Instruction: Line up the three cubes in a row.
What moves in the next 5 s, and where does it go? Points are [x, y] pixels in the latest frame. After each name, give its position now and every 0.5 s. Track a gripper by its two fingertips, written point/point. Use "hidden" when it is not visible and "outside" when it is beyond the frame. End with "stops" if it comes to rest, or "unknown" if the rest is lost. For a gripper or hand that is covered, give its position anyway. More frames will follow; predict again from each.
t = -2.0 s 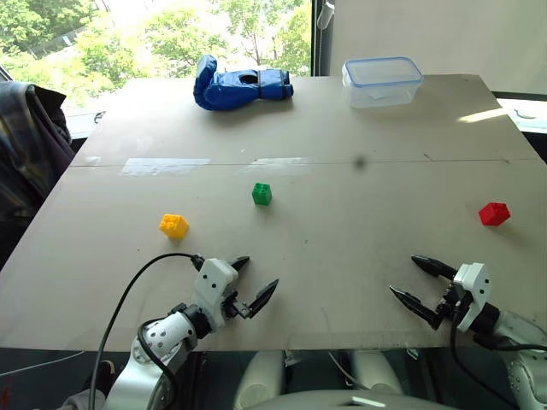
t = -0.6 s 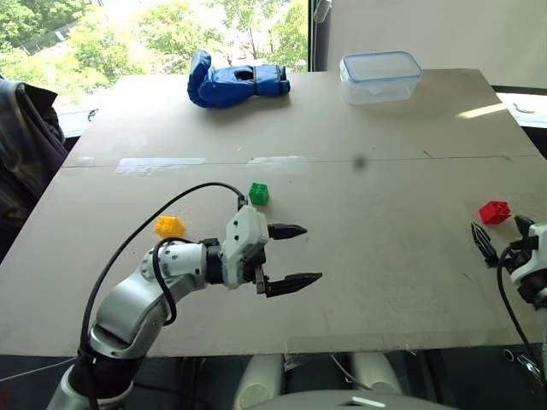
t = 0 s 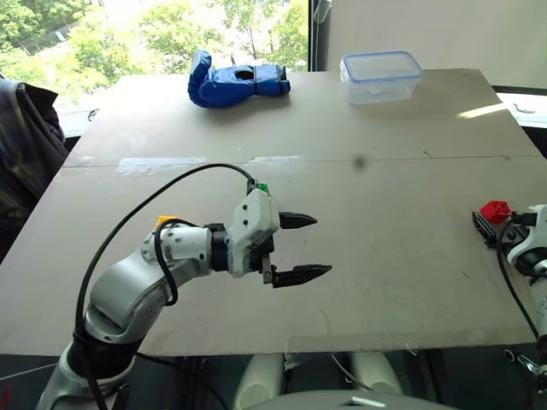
red cube: [494, 214] [491, 214] [424, 220] [380, 221] [379, 216] [379, 216] [379, 216] [385, 218] stops
green cube: [259, 194] hidden hidden [257, 193] [257, 193] hidden [257, 193] [264, 188] [267, 185] [268, 186] [278, 190]
left gripper: [317, 221]/[332, 266] [318, 210]/[332, 256] [310, 217]/[322, 262] [304, 219]/[315, 264] [300, 214]/[312, 257] [298, 206]/[310, 249] [262, 197]/[290, 223] [234, 189]/[268, 197] [250, 187]/[284, 196] [259, 184]/[277, 185] [270, 189]/[287, 194]
right gripper: [473, 212]/[509, 212] [475, 214]/[498, 212] [409, 222]/[431, 218] [366, 223]/[389, 219] [365, 219]/[390, 216] [363, 221]/[393, 217] [374, 247]/[401, 226] [367, 233]/[390, 200] [363, 225]/[385, 190] [364, 225]/[386, 190] [364, 220]/[387, 185]

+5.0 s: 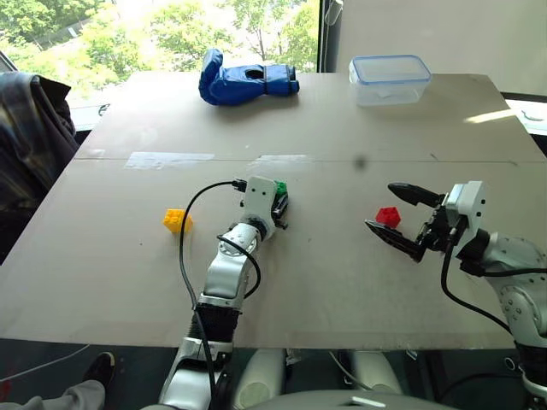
green cube: [278, 190] [311, 213] [337, 227] [341, 220] stops
yellow cube: [178, 220] [176, 221] [175, 221] [172, 223] [172, 223] [172, 223] [172, 223] [175, 221] [175, 221] [175, 221] [212, 220]
left gripper: [270, 189]/[287, 194] [307, 209]/[319, 223] [336, 222]/[344, 239] [339, 215]/[347, 231] [339, 214]/[347, 230] [338, 202]/[344, 233] [309, 206]/[308, 241] [178, 179]/[220, 182] [153, 227]/[197, 227] [156, 225]/[196, 226] [202, 220]/[223, 225]
right gripper: [364, 220]/[387, 185] [378, 230]/[400, 197] [403, 252]/[426, 220] [405, 249]/[428, 217] [400, 249]/[422, 215] [398, 249]/[421, 215] [396, 254]/[416, 219] [367, 240]/[381, 201] [352, 240]/[362, 200] [350, 243]/[360, 202] [355, 246]/[367, 205]

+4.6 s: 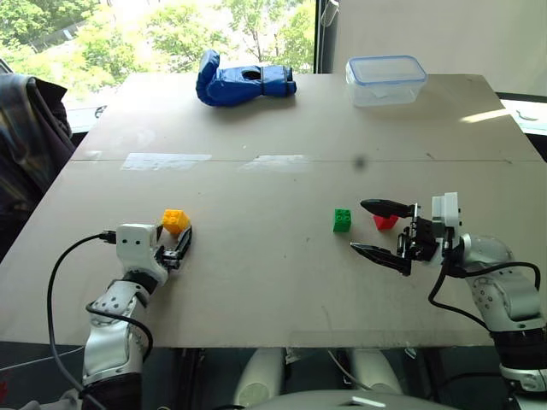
yellow cube: [175, 221] [222, 219] [268, 217] [300, 219] stops
left gripper: [162, 225]/[191, 225] [212, 219]/[231, 225] [262, 214]/[271, 226] [297, 213]/[300, 229] [297, 213]/[300, 229] [297, 214]/[300, 229] [296, 209]/[299, 228] [295, 203]/[298, 235] [292, 200]/[297, 231] [279, 200]/[284, 232] [264, 205]/[272, 239]
right gripper: [350, 243]/[360, 202] [357, 246]/[369, 206] [364, 249]/[378, 209] [374, 252]/[389, 213] [375, 250]/[391, 212] [376, 249]/[392, 210] [376, 248]/[392, 210] [374, 247]/[391, 208] [375, 248]/[392, 209] [376, 253]/[393, 215] [381, 260]/[398, 224]

